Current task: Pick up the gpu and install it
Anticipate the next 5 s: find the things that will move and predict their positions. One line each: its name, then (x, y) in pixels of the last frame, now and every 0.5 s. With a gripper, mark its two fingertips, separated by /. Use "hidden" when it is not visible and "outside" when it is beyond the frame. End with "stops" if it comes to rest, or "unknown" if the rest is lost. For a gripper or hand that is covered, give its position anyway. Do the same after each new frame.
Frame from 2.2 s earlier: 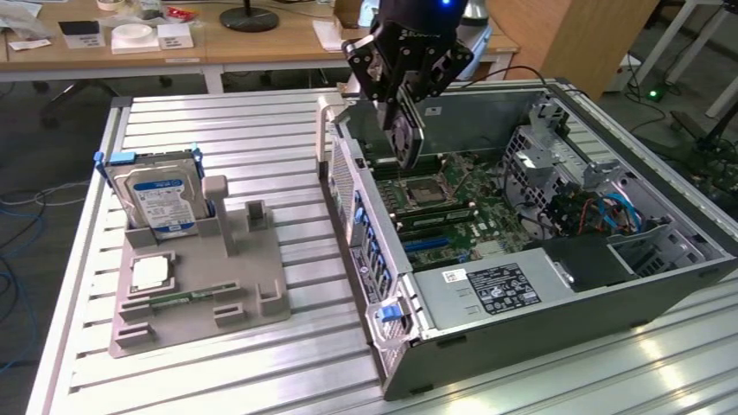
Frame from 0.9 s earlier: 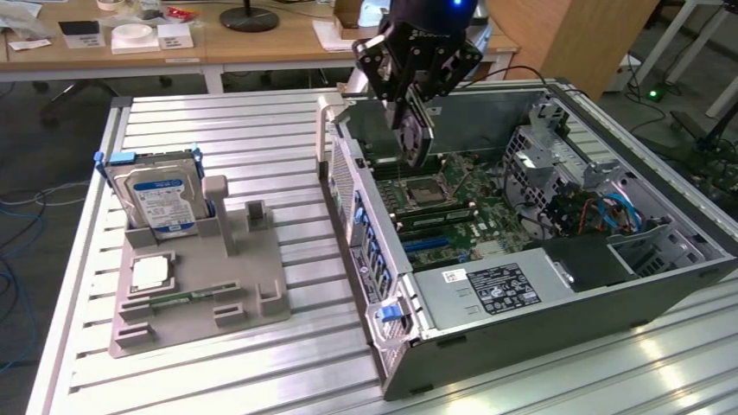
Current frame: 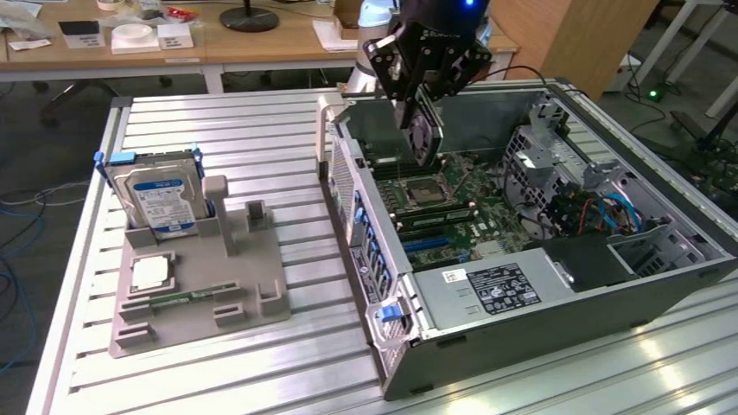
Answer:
graphics card: (417, 114) (423, 114) (428, 114) (430, 114) (432, 114) (435, 114) (437, 114) (440, 114) (441, 114) (444, 114) (448, 114)
gripper: (415, 122)/(400, 123) (420, 122)/(406, 123) (425, 122)/(410, 123) (428, 121)/(414, 122) (430, 121)/(416, 122) (432, 121)/(418, 122) (433, 121)/(419, 122) (435, 121)/(421, 122) (437, 121)/(423, 122) stops

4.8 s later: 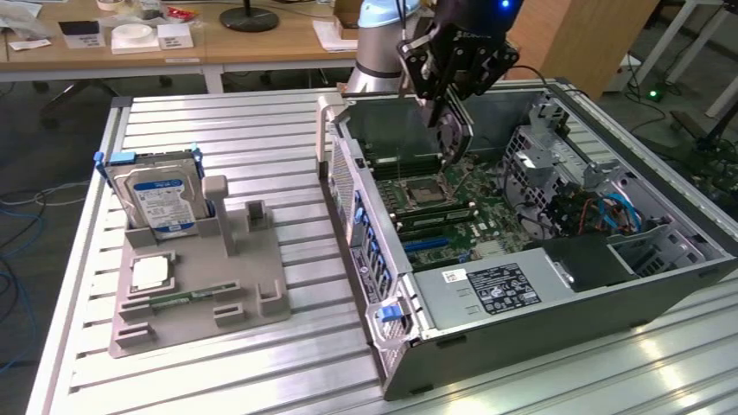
graphics card: (446, 114) (450, 113) (455, 113) (461, 113) (467, 113) (473, 113) (478, 113) (483, 112) (489, 112) (494, 112) (497, 112)
gripper: (441, 121)/(427, 122) (444, 121)/(430, 121) (449, 120)/(435, 121) (456, 120)/(442, 121) (462, 120)/(449, 120) (468, 119)/(455, 120) (474, 119)/(461, 120) (479, 119)/(466, 120) (484, 119)/(471, 120) (490, 119)/(477, 120) (494, 119)/(481, 120)

